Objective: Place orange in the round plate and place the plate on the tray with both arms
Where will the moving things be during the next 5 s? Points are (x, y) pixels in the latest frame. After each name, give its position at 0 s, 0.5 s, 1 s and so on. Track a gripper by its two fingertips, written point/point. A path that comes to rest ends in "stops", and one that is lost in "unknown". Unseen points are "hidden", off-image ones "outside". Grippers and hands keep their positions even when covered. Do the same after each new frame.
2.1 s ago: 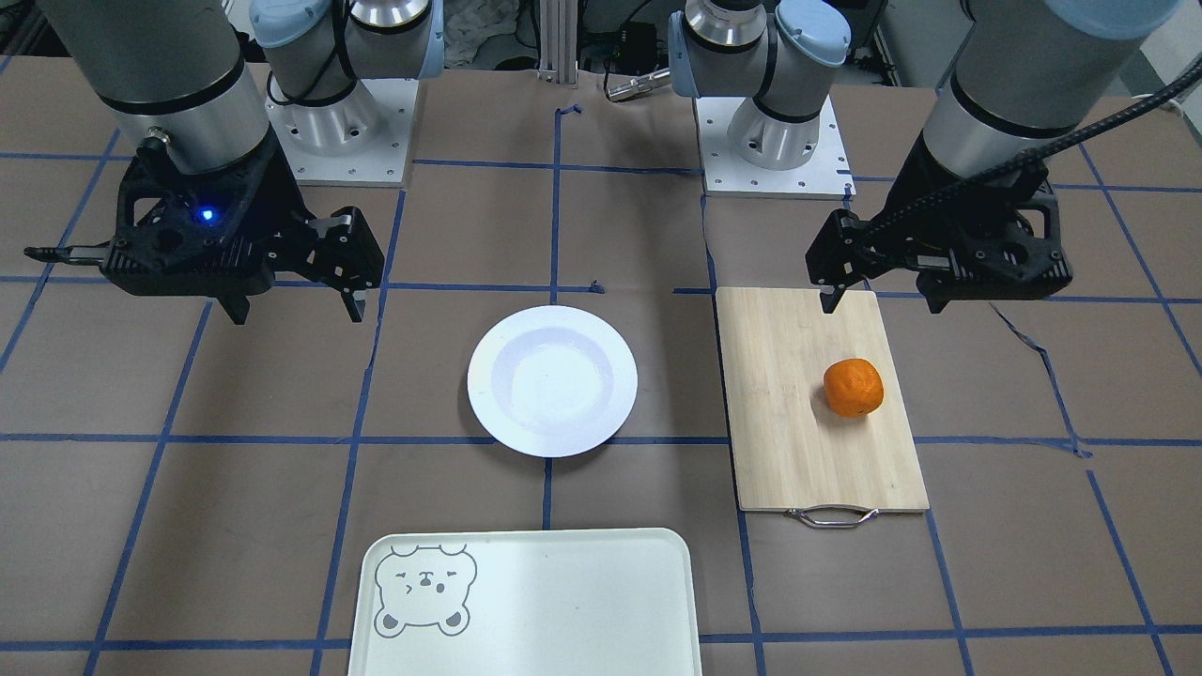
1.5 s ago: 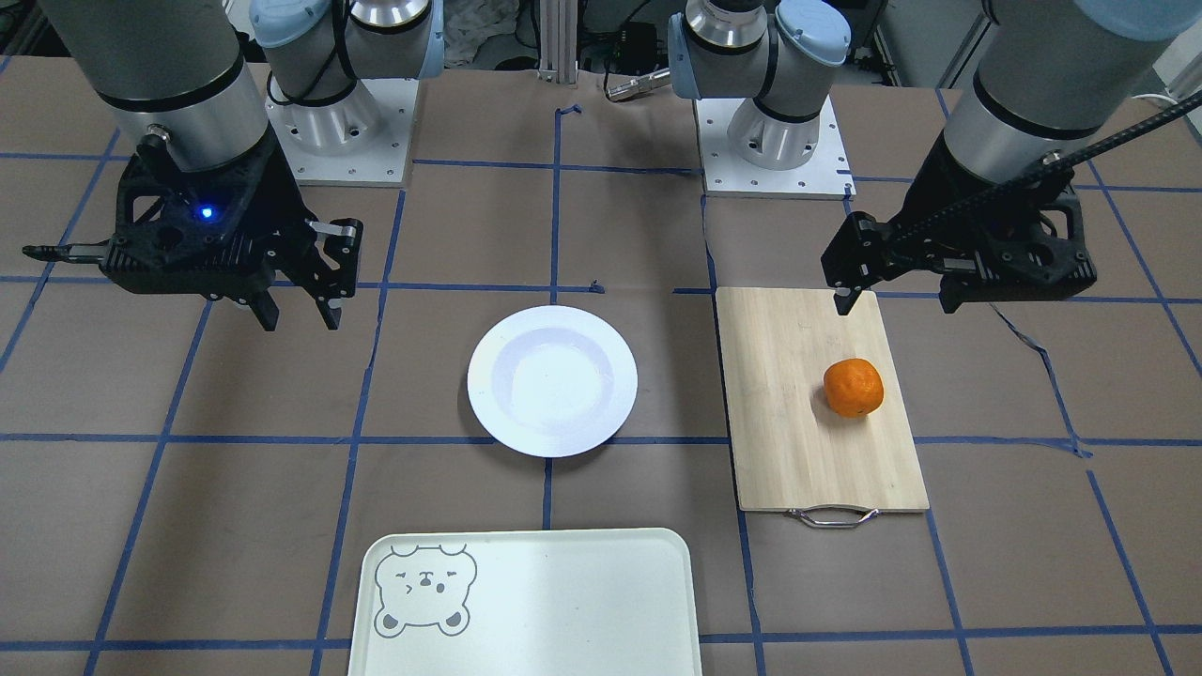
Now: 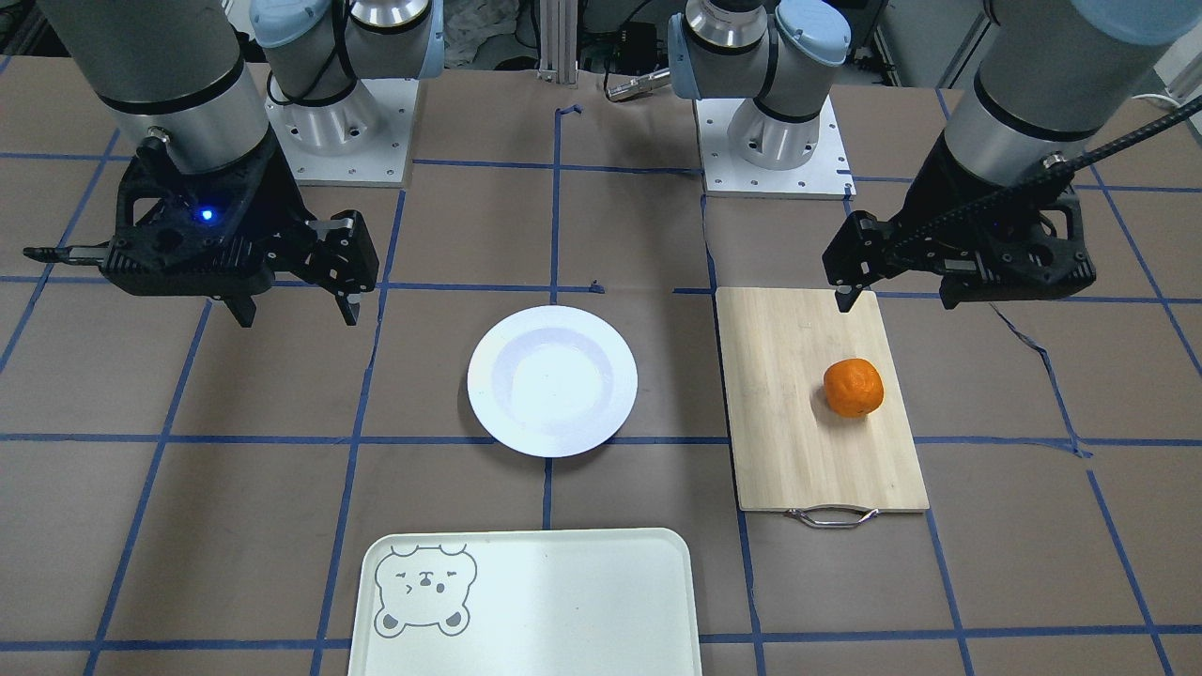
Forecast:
orange: (853, 387) (853, 387) (853, 387) (853, 387) (853, 387) (853, 387) (853, 387) (853, 387) (813, 392) (738, 402) (663, 413)
robot's left gripper: (939, 301)/(844, 305) (938, 299)/(843, 303) (936, 300)/(842, 304) (961, 316)/(878, 327) (942, 346)/(874, 363) (908, 379)/(845, 386) (888, 386)/(827, 389) (876, 391)/(824, 394) (879, 397)/(832, 402) (820, 426)/(770, 437) (697, 422)/(646, 431)

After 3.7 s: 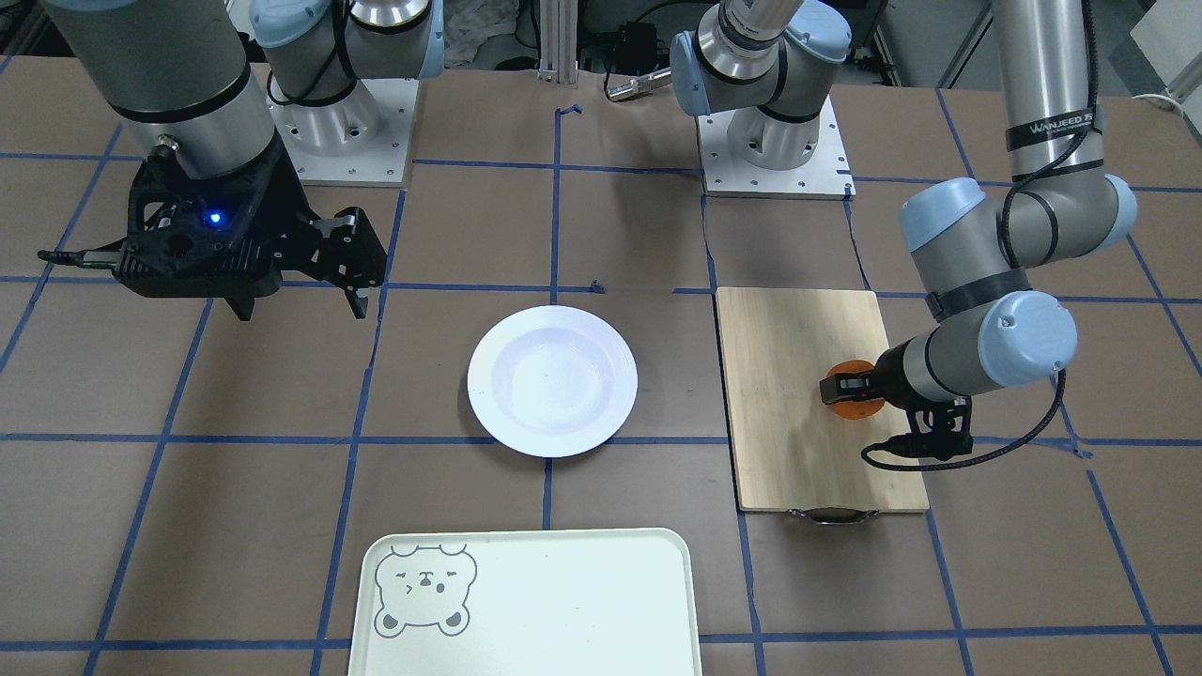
orange: (853, 387) (778, 397) (703, 407) (631, 411) (567, 391) (556, 388) stops
robot's left gripper: (875, 393)/(828, 396) (867, 405)/(819, 413) (762, 429)/(711, 441) (644, 411)/(592, 418) (591, 385)/(539, 387) (610, 386)/(542, 388) (692, 421)/(623, 431) (802, 437)/(734, 455) (881, 426)/(816, 452) (934, 410)/(871, 439) (947, 396)/(876, 417)
robot's right gripper: (361, 315)/(257, 316) (361, 315)/(257, 316) (361, 315)/(257, 316) (359, 317)/(255, 317) (360, 319)/(258, 319) (365, 326)/(267, 327) (413, 356)/(330, 361) (478, 367)/(415, 377) (512, 380)/(458, 390) (519, 380)/(468, 387) (522, 379)/(478, 384)

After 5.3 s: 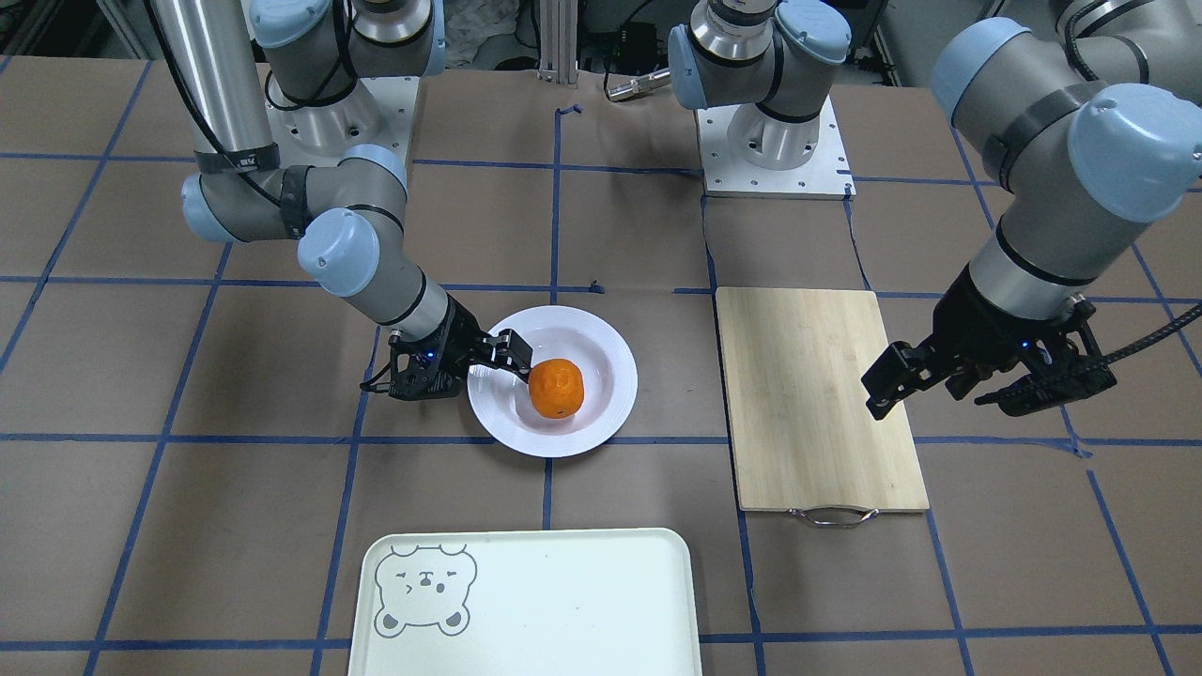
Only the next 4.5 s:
orange: (554, 387) (564, 394) (573, 404) (577, 470) (581, 536) (580, 589) (565, 613) (551, 637) (546, 649) (547, 650)
white round plate: (552, 381) (554, 388) (556, 398) (554, 462) (552, 525) (547, 576) (537, 599) (527, 622) (522, 633) (522, 633)
robot's left gripper: (947, 392)/(875, 411) (939, 390)/(867, 406) (939, 389)/(867, 405) (942, 388)/(869, 404) (954, 377)/(880, 393) (953, 365)/(872, 374) (926, 355)/(841, 356) (922, 349)/(837, 349) stops
robot's right gripper: (528, 379)/(486, 382) (518, 381)/(503, 382) (514, 393)/(507, 393) (511, 406)/(507, 406) (502, 453)/(498, 453) (497, 595)/(493, 595) (488, 638)/(484, 637) (473, 633)/(461, 630) (415, 646)/(359, 636) (367, 528)/(276, 531)

